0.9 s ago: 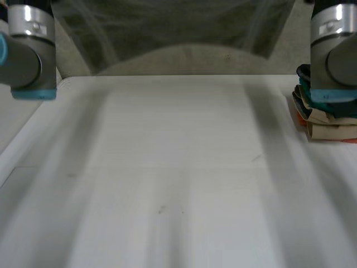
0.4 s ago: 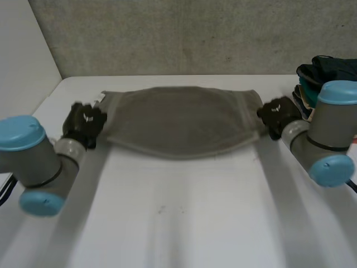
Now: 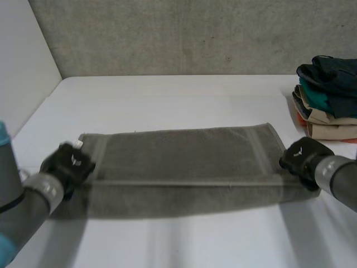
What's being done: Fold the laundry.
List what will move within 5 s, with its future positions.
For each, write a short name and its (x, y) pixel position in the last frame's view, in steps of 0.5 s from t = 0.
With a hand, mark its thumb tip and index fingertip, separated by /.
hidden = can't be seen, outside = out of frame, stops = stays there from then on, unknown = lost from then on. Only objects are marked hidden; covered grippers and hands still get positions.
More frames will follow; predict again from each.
grey towel: (184, 173) (184, 152) (186, 154) (190, 156) (207, 163) (196, 165) (177, 166) (179, 169) (181, 172) (181, 175) (177, 177)
left robot hand: (85, 179)/(92, 167) (103, 127)/(107, 116) (98, 132)/(109, 91) (100, 149)/(113, 102) (92, 145)/(105, 93) (104, 148)/(119, 95) (121, 155)/(140, 100) (117, 151)/(132, 96) (112, 147)/(123, 92) (113, 149)/(120, 95) (131, 178)/(136, 125)
right robot hand: (292, 176)/(282, 164) (263, 124)/(257, 111) (280, 144)/(264, 110) (293, 158)/(285, 139) (285, 137)/(274, 115) (263, 161)/(246, 127) (239, 199)/(215, 152) (228, 182)/(210, 147) (216, 164)/(205, 142) (207, 155)/(199, 139) (206, 174)/(193, 144)

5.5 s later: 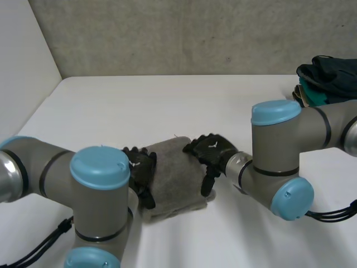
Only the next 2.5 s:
grey towel: (173, 179) (166, 178) (162, 171) (175, 122) (291, 33) (331, 56)
left robot hand: (150, 206)/(153, 155) (184, 146)/(218, 85) (180, 148)/(216, 89) (172, 124)/(209, 62) (167, 102)/(202, 33) (166, 109)/(200, 42)
right robot hand: (205, 194)/(186, 150) (191, 215)/(162, 166) (181, 196)/(162, 165) (188, 133)/(175, 109) (315, 38)/(303, 25) outside

